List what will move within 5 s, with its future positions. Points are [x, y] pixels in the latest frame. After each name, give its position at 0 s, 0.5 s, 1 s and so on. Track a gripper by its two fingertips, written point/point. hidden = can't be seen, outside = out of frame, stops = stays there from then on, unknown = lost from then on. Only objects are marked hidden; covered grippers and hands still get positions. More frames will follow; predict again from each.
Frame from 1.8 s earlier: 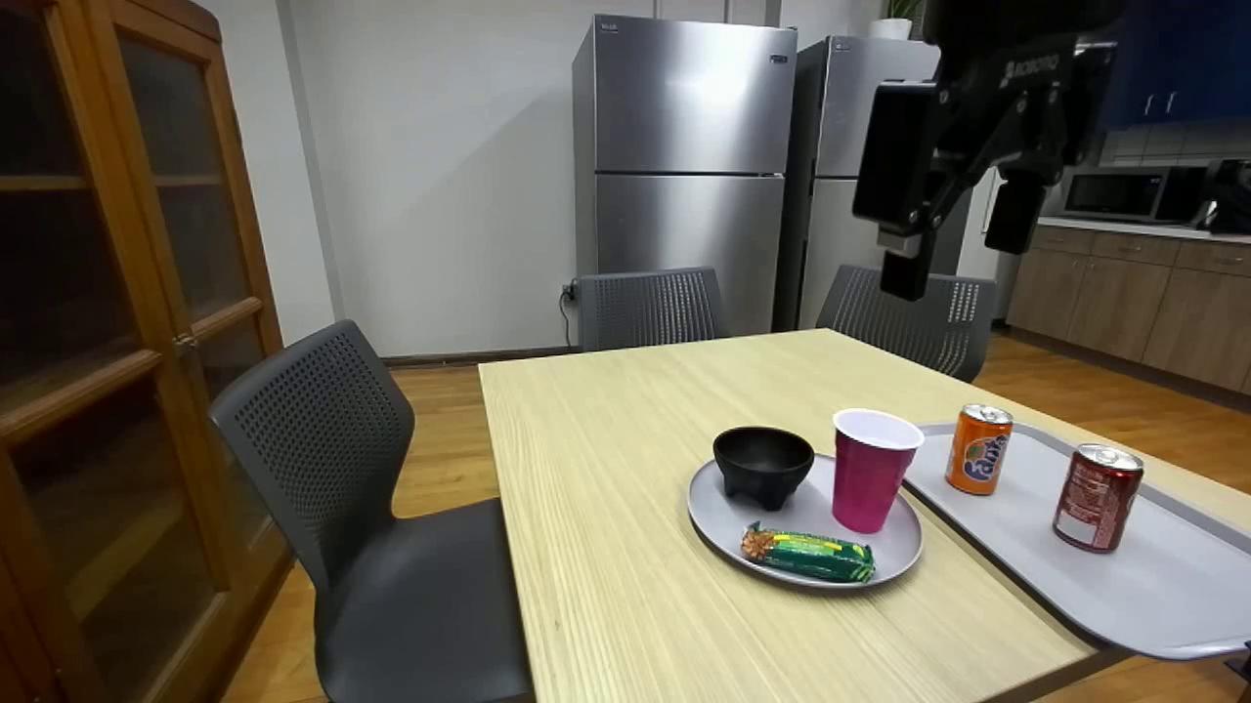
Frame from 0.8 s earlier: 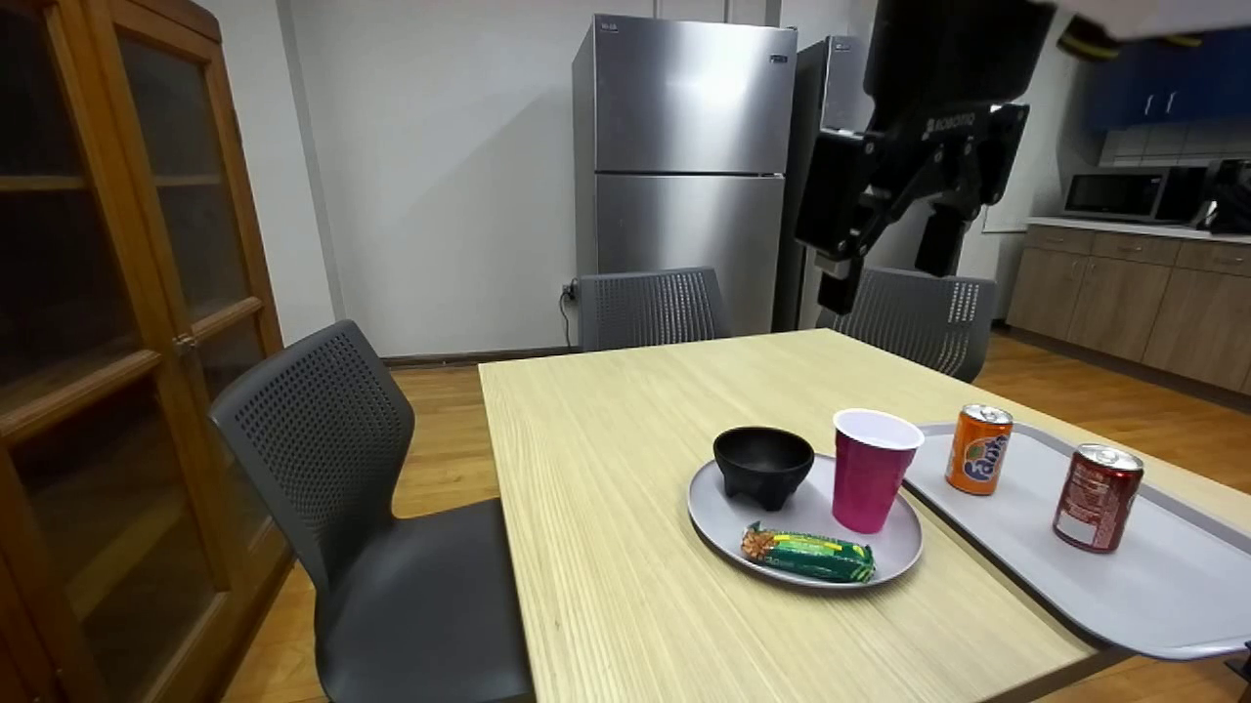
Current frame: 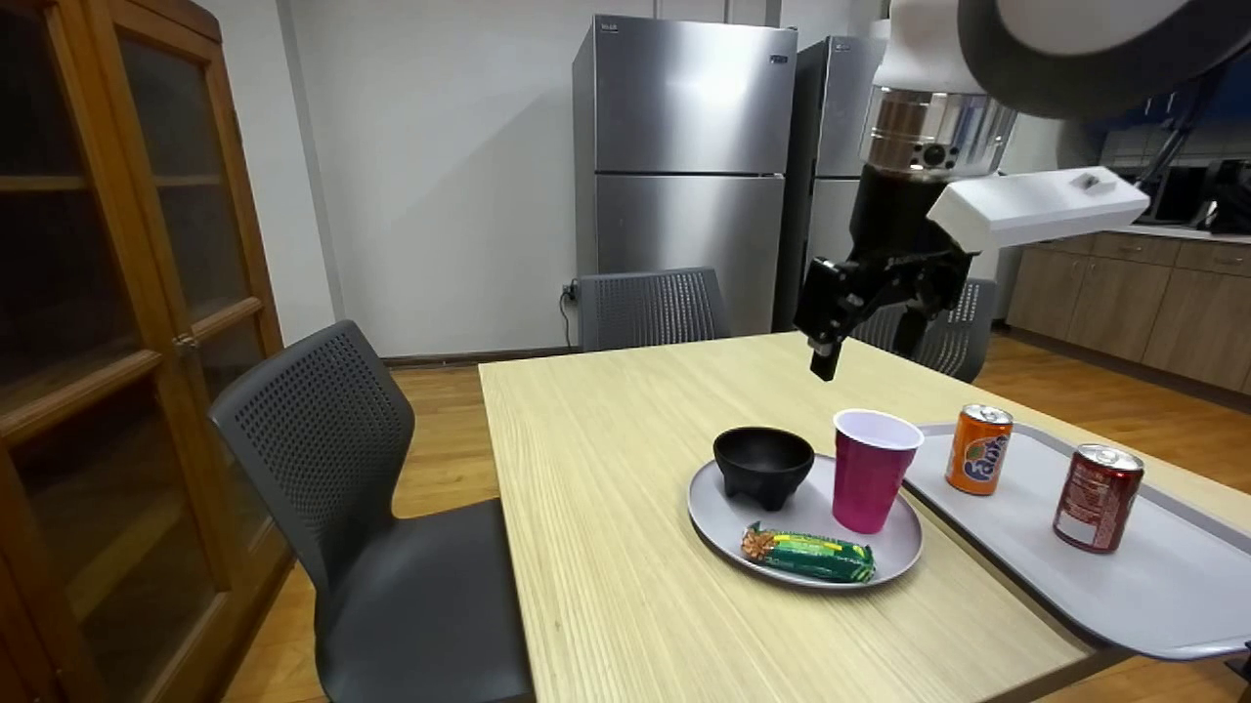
pink plastic cup: [872, 469] [872, 469] [872, 469] [872, 469] [870, 469] [867, 469] [863, 466] [866, 451] [869, 419] [862, 394] [813, 421]
gripper: [896, 351]/[824, 374] [886, 370]/[818, 388] [876, 397]/[810, 412] [861, 425]/[798, 440] [856, 432]/[794, 448] [841, 442]/[809, 451] [832, 443]/[829, 444] [836, 433]/[832, 434] [841, 395]/[838, 396] [838, 369]/[835, 371] [784, 394]/[781, 396]

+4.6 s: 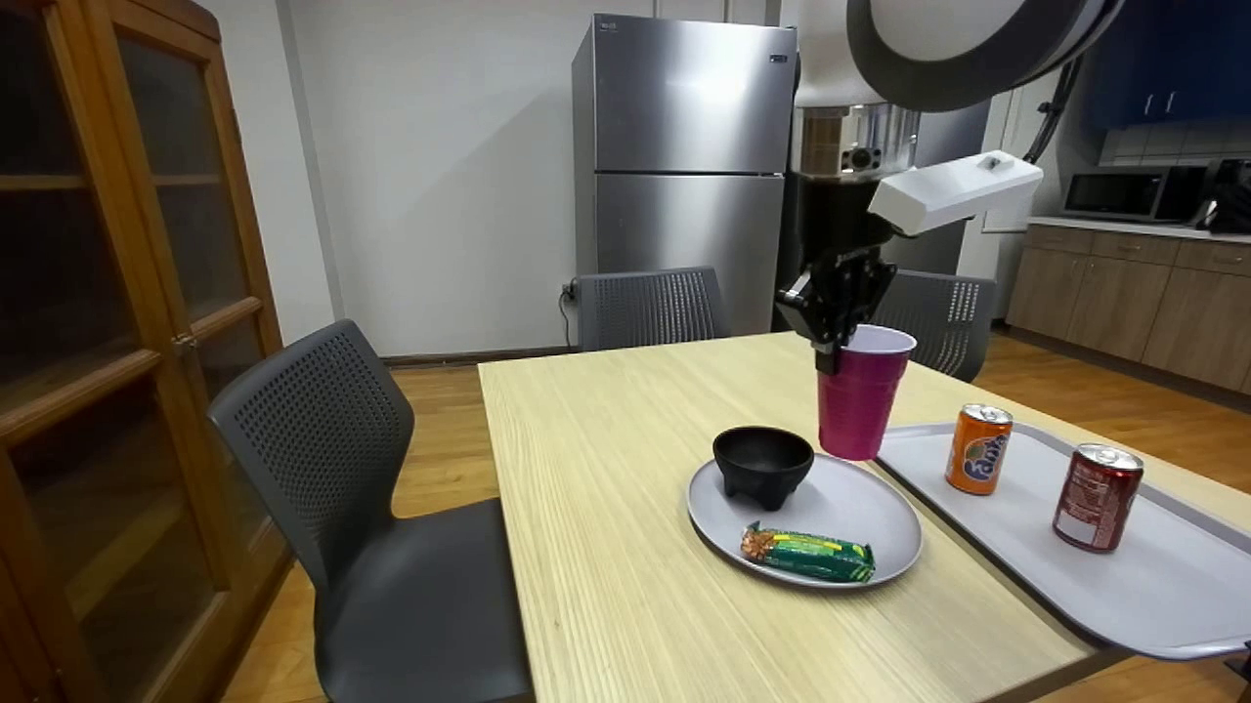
pink plastic cup: [860, 391] [801, 429] [772, 478] [744, 528] [725, 571] [725, 572] [728, 586] stops
gripper: [831, 369]/[828, 370] [771, 404]/[768, 407] [720, 457]/[717, 460] [696, 511]/[693, 515] [690, 558]/[687, 562] [694, 566]/[692, 571] [694, 581]/[692, 586] [710, 577]/[697, 608] [721, 546]/[684, 630] [708, 508]/[660, 593] [715, 421]/[664, 486]

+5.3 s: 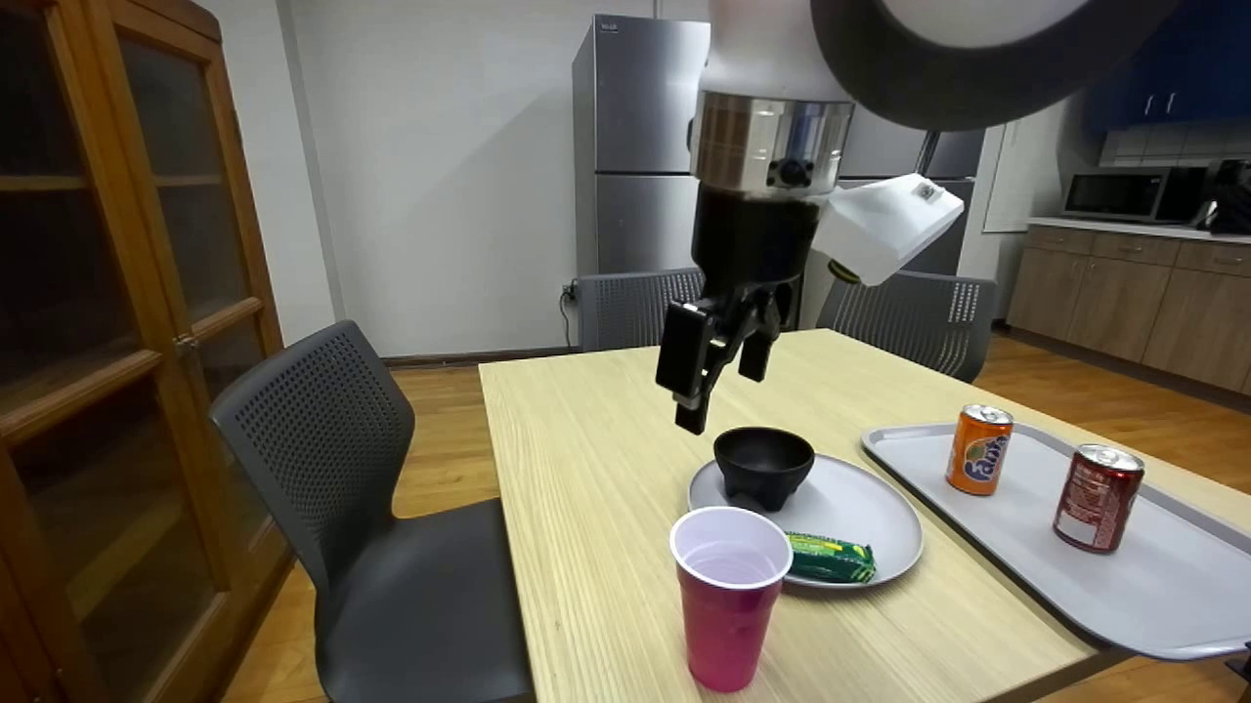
gripper: [743, 375]/[692, 425] [778, 348]/[728, 391] [781, 346]/[732, 389] [791, 348]/[739, 388] [783, 361]/[730, 390] [761, 391]/[709, 416] [749, 424]/[699, 450] [743, 442]/[694, 469] [744, 449]/[695, 477] [733, 463]/[709, 477] [726, 468]/[722, 470]

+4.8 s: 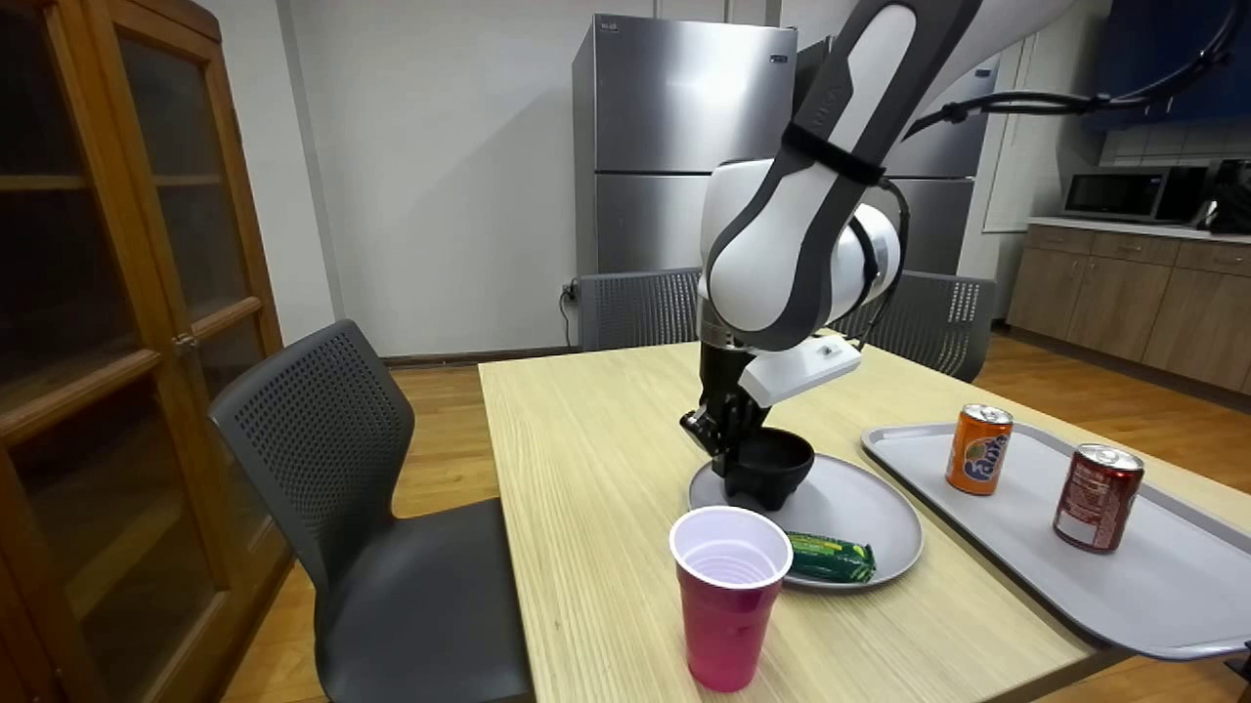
black footed bowl: [762, 467] [759, 462] [743, 447] [696, 446] [664, 456] [639, 473] [621, 484] stops
gripper: [727, 468]/[720, 473] [727, 467]/[723, 469] [706, 451]/[702, 454] [660, 449]/[656, 452] [616, 464]/[612, 467] [597, 484]/[593, 488] [584, 495]/[579, 498] [588, 487]/[570, 501] [599, 452]/[550, 484] [619, 413]/[567, 444] [661, 404]/[615, 438]

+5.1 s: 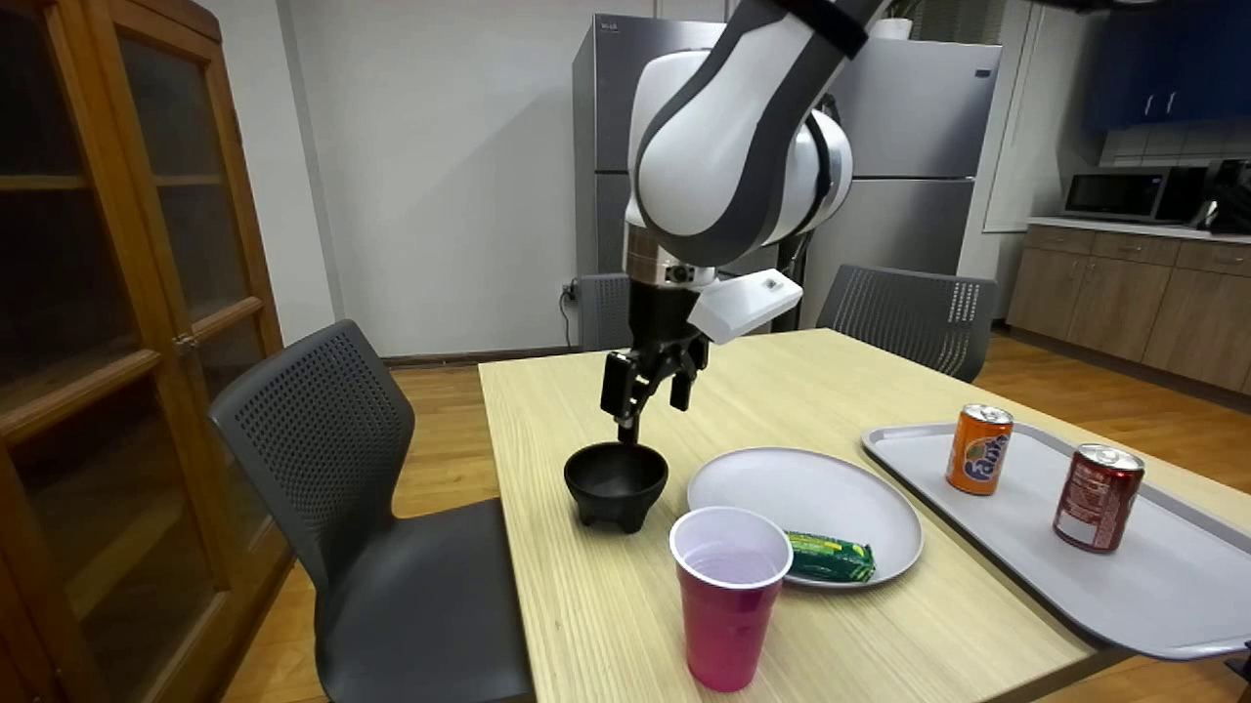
gripper: [674, 407]/[631, 442] [727, 412]/[691, 449] [737, 413]/[702, 451] [759, 435]/[730, 475] [802, 464]/[785, 508] [808, 492]/[794, 539] [807, 512]/[794, 560] [811, 518]/[797, 566] [817, 516]/[802, 562] [814, 530]/[803, 566] [809, 540]/[803, 560]

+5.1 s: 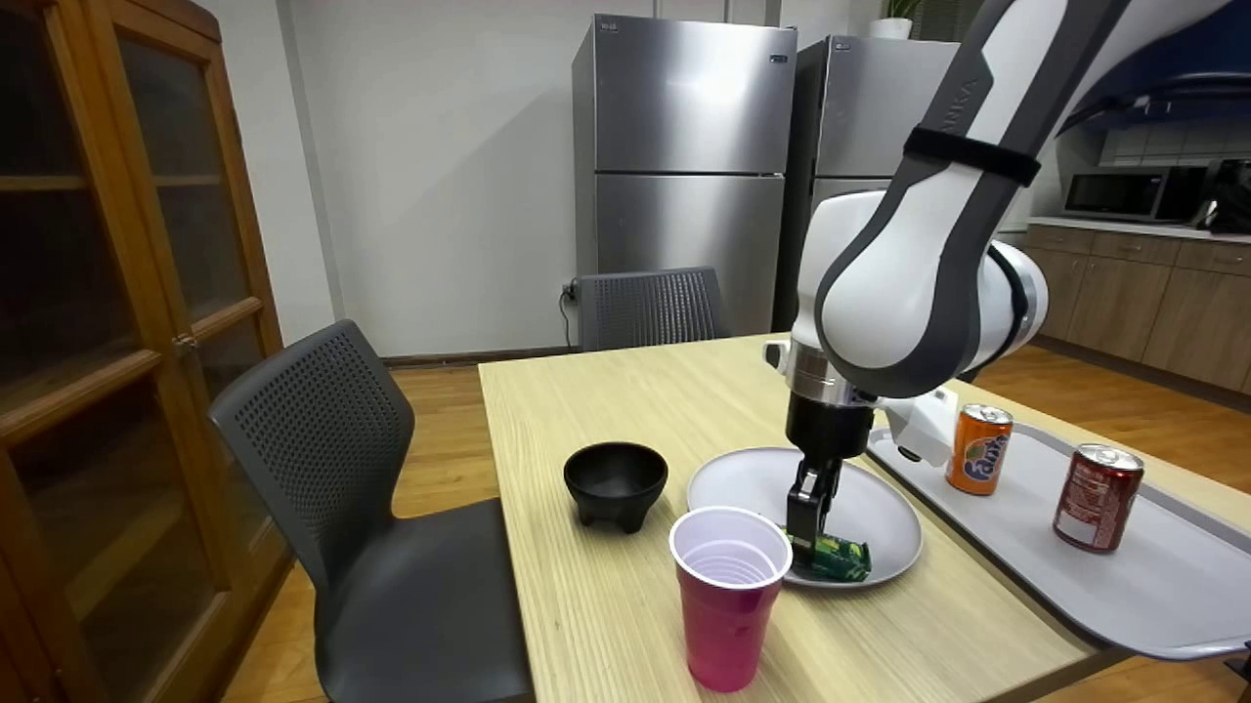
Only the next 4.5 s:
green wrapped granola bar: [805, 553] [826, 544] [846, 535] [884, 544] [916, 555] [927, 578] [927, 594] [925, 605] stops
gripper: [808, 540]/[802, 559] [801, 524]/[795, 543] [836, 513]/[832, 533] [877, 530]/[877, 553] [912, 541]/[918, 565] [915, 563]/[926, 590] [917, 581]/[932, 610] [890, 560]/[925, 621] [865, 520]/[893, 585] [865, 499]/[890, 561]

